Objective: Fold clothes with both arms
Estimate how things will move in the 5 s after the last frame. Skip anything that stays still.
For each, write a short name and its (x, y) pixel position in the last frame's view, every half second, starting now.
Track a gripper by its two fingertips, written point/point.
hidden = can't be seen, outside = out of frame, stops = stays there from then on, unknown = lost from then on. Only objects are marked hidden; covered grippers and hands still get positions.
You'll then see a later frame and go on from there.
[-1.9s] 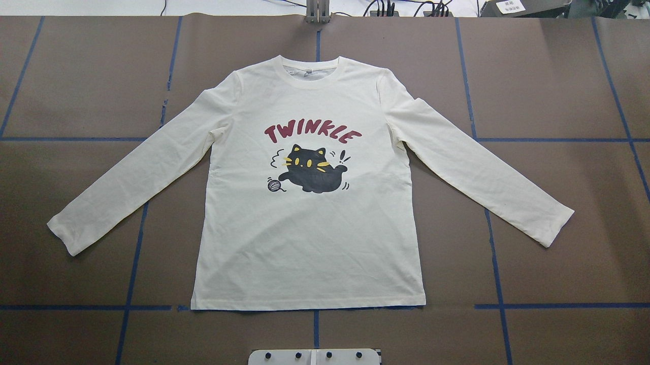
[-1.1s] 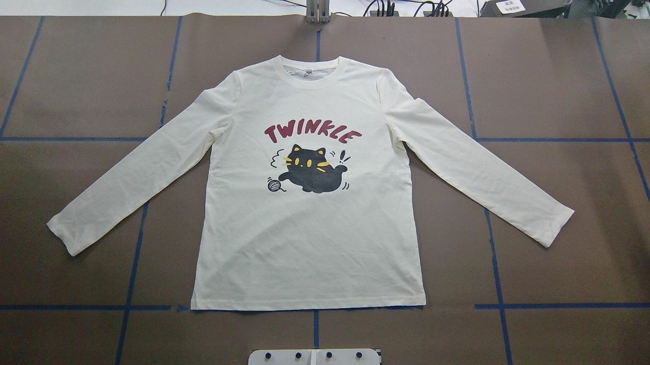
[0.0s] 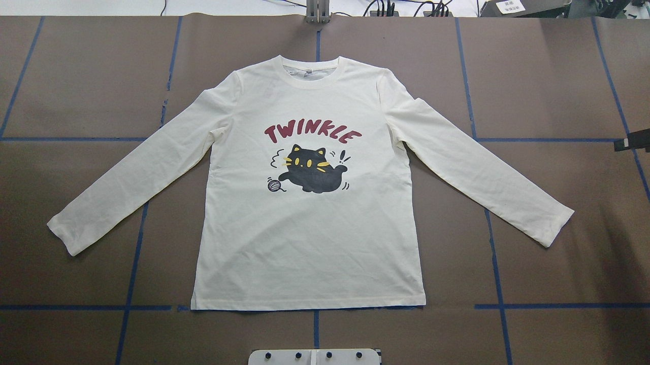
white long-sleeved cat-print shirt: (310, 182) (310, 182) (310, 182) (310, 182) (310, 182) (309, 182) (303, 182) (294, 181) (290, 184) stops
robot's right gripper: (616, 147)/(646, 148) (584, 189)/(606, 191) (561, 209)/(580, 210) (557, 211)/(572, 212) (563, 207)/(563, 207) (540, 175)/(541, 175) (458, 103)/(458, 103) (344, 42)/(344, 42) (257, 70)/(257, 70) (218, 87)/(223, 87) (208, 63)/(246, 65)

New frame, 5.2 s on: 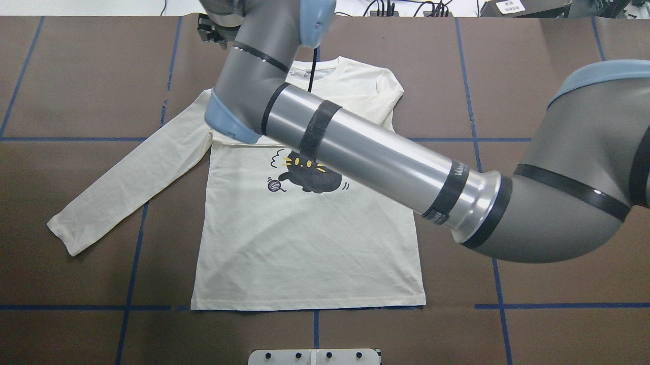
white long-sleeved cat-print shirt: (288, 185) (288, 185) (288, 185) (288, 185) (288, 185) (288, 185) (288, 185) (288, 185) (291, 184) (296, 182) (303, 181)
robot's left gripper: outside outside (13, 139)/(43, 155) (36, 185)/(65, 204) (56, 219)/(83, 239) (65, 232)/(89, 251) (69, 239)/(90, 255) (75, 243)/(85, 250) (88, 223)/(89, 224) (122, 147)/(123, 147) (180, 62)/(180, 62)
robot's right gripper: (229, 47)/(272, 49) (341, 33)/(382, 28) (464, 58)/(501, 47) (531, 87)/(567, 73) (542, 91)/(578, 76) (543, 91)/(580, 77) (545, 92)/(581, 78) stops

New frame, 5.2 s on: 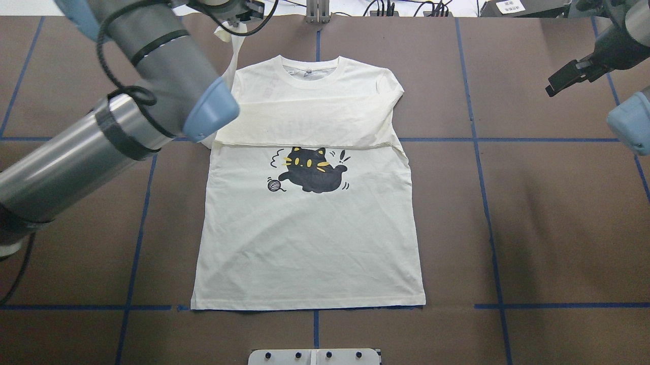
robot's left gripper: (220, 32)/(220, 32) (305, 66)/(305, 66) (358, 107)/(358, 107) (381, 108)/(390, 108) (361, 104)/(401, 109) (295, 109)/(332, 118) (215, 146)/(254, 157) (200, 217)/(239, 220) (200, 280)/(222, 279) (192, 295)/(214, 295) (191, 297)/(209, 296)
robot's right gripper: (549, 93)/(586, 79) (556, 92)/(594, 79) (562, 90)/(600, 78) (562, 89)/(601, 77) (543, 84)/(581, 73) (462, 110)/(502, 108) (420, 205)/(462, 210) (420, 273)/(454, 281) (420, 280)/(454, 287) stops

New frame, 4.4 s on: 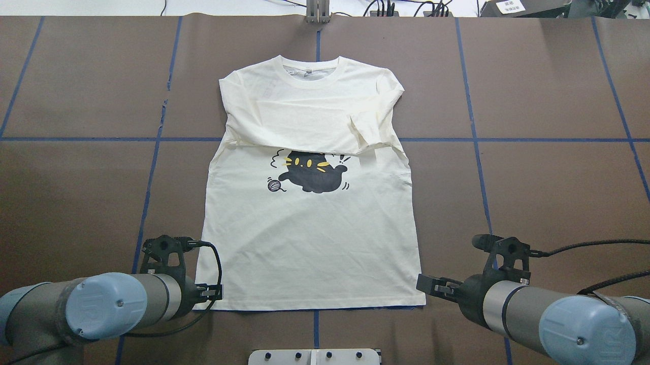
white long-sleeved cat-print shirt: (309, 185) (309, 185) (309, 185) (309, 185) (310, 185) (311, 185) (311, 185) (311, 185) (311, 186) (308, 210) (304, 230)
robot's left gripper: (194, 294)/(216, 294) (190, 297)/(210, 296) (194, 298)/(207, 297) (196, 299)/(206, 299) (202, 299)/(202, 299) (207, 298)/(207, 298) (207, 298)/(207, 298) (207, 299)/(207, 299) (207, 299)/(207, 299) (195, 312)/(196, 312) (157, 323)/(158, 323)
robot's right gripper: (420, 279)/(454, 287) (420, 279)/(455, 286) (420, 278)/(455, 286) (421, 278)/(455, 286) (420, 280)/(452, 288) (410, 291)/(428, 297) (409, 296)/(429, 303) (411, 296)/(430, 302) (420, 293)/(420, 293) (434, 293)/(435, 293) (459, 311)/(460, 312)

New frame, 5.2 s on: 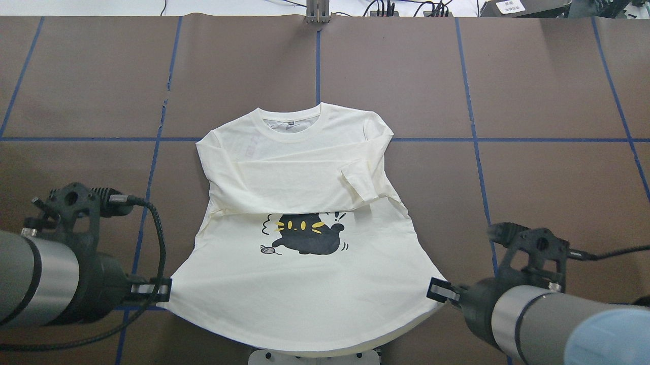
white long-sleeved cat-print shirt: (303, 233) (300, 191) (300, 180) (300, 175) stops
robot's left gripper: (159, 304)/(159, 304) (159, 202)/(159, 202) (168, 139)/(168, 139) (190, 122)/(190, 122) (200, 122)/(200, 122) (200, 124)/(201, 125) (174, 142)/(201, 146) (182, 202)/(215, 203) (183, 227)/(213, 229) (189, 238)/(216, 241) (195, 246)/(218, 249)
robot's right gripper: (445, 290)/(446, 290) (423, 191)/(424, 191) (419, 130)/(420, 130) (395, 116)/(396, 116) (395, 122)/(395, 123) (393, 122)/(397, 123) (390, 106)/(419, 110) (389, 103)/(426, 107) stops

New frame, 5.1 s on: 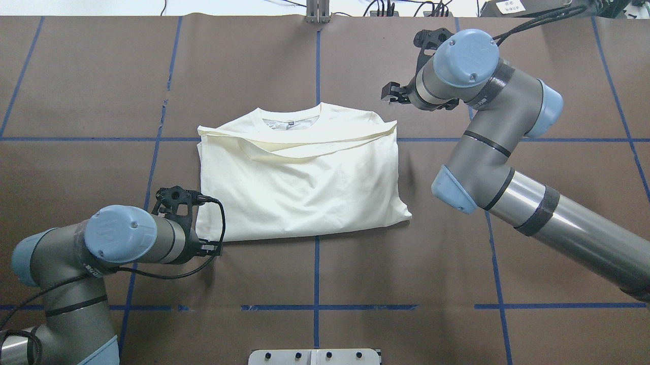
white long-sleeved cat-print shirt: (301, 174) (301, 174) (301, 174) (301, 174) (301, 174) (301, 174) (301, 174) (298, 171) (278, 158) (265, 146) (255, 135)
robot's left gripper: (195, 247)/(218, 249) (195, 248)/(218, 250) (194, 247)/(217, 248) (198, 246)/(219, 246) (196, 243)/(217, 242) (197, 243)/(216, 242) (205, 243)/(208, 243) (198, 225)/(198, 225) (167, 158)/(168, 158) (173, 74)/(173, 74) (168, 45)/(177, 48)
robot's right gripper: (392, 102)/(429, 107) (393, 102)/(429, 107) (393, 102)/(430, 107) (395, 100)/(432, 105) (395, 100)/(432, 105) (395, 100)/(432, 105) (397, 100)/(434, 106) (399, 101)/(436, 107) (399, 102)/(436, 107) (402, 102)/(439, 108) (380, 108)/(417, 114)

